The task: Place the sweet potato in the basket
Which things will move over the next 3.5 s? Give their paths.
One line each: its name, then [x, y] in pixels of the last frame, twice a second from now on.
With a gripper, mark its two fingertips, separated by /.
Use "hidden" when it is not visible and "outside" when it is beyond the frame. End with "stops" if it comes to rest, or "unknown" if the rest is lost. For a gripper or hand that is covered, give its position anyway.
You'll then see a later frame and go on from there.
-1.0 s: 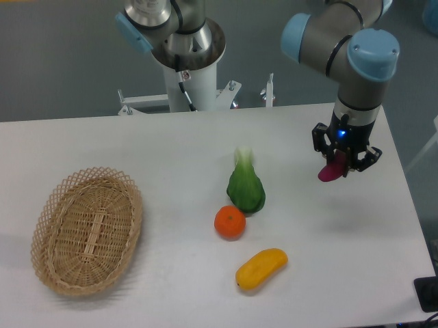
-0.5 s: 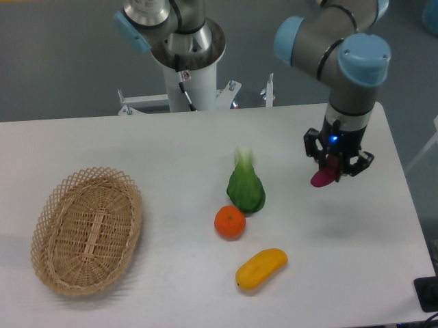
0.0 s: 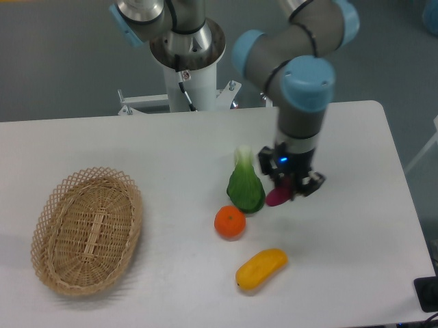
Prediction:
purple sweet potato: [283, 193] [218, 213] [153, 225] [131, 227] [108, 229] [101, 223] stops
gripper: [289, 195]/[283, 192] [228, 213]/[223, 209] [162, 228]/[157, 224] [117, 227]/[111, 221] [109, 228]/[87, 202] [157, 234]/[128, 211] [257, 225]/[222, 206] [339, 194]/[304, 174]

